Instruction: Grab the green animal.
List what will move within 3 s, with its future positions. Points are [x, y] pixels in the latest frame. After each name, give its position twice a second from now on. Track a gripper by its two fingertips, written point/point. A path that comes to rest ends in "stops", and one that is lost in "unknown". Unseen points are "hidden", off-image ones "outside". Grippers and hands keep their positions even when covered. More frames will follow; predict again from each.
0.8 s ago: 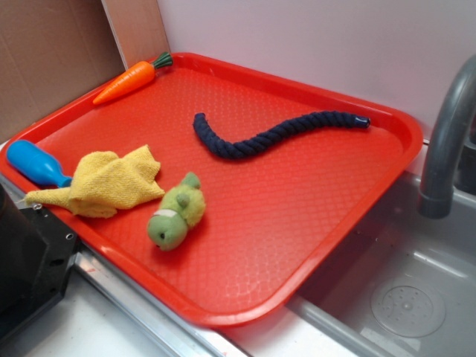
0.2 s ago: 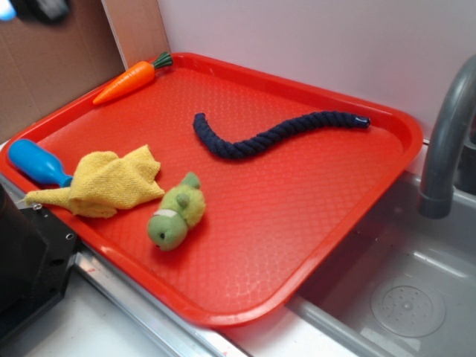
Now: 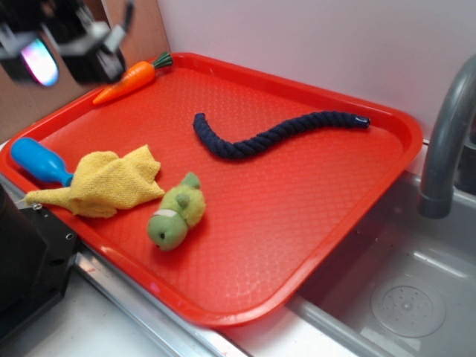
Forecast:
green plush animal: [177, 213] [184, 218] [193, 225] [194, 221] [189, 221] [129, 134] [70, 46]
robot's right gripper: [56, 83]/[106, 84] [121, 173]/[174, 180] [151, 234]/[203, 243] [169, 220]/[217, 231] [181, 226]/[216, 238] [181, 207]/[207, 221] [92, 71]/[117, 83]

